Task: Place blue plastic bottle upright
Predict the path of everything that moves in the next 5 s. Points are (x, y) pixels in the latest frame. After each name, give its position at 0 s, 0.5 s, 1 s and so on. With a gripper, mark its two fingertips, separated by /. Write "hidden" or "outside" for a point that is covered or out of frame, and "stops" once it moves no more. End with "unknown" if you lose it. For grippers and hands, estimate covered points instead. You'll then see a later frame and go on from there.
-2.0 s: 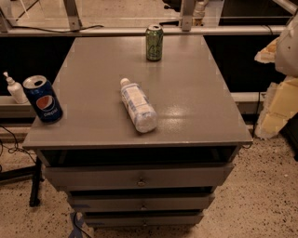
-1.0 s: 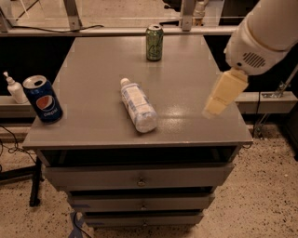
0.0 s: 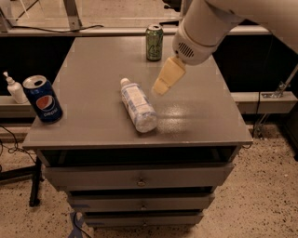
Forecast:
clear plastic bottle with white cap: (138, 106) (138, 106) (138, 106) (138, 106) (138, 106) (138, 106) (138, 106) (138, 106) (138, 106) (139, 105) (145, 97)
robot gripper with yellow fingers: (155, 93)/(188, 53) (150, 85)/(190, 50) (134, 72)/(182, 52) (114, 63)/(169, 56) (102, 75)/(159, 64) (96, 91)/(152, 73) (97, 105)/(151, 81) (99, 110)/(148, 86) (104, 111)/(147, 91) (119, 106)/(143, 92) (126, 97)/(147, 84)

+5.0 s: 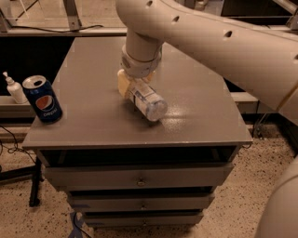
clear plastic bottle with white cap: (145, 97) (144, 82) (143, 66) (142, 52) (139, 43) (136, 33) (128, 31) (126, 30) (126, 31) (134, 45) (139, 62)
robot gripper with yellow fingers: (126, 97)/(147, 84) (127, 78)/(143, 65) (127, 58)/(139, 47) (127, 42)/(135, 31) (125, 31)/(134, 22) (122, 20)/(132, 13) (112, 20)/(124, 13) (110, 22)/(123, 13) (109, 24)/(124, 12) (118, 43)/(134, 25) (126, 63)/(141, 43)

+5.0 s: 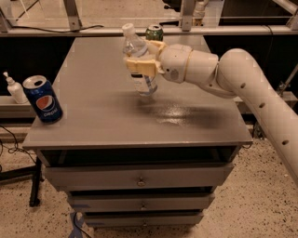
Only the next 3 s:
clear plastic bottle with white cap: (139, 62) (135, 67) (134, 69) stops
robot gripper with yellow fingers: (126, 63)/(141, 43) (121, 67)/(138, 49) (121, 68)/(138, 51) (122, 69)/(140, 53) (121, 72)/(144, 56) (124, 81)/(157, 51) (135, 78)/(179, 42)

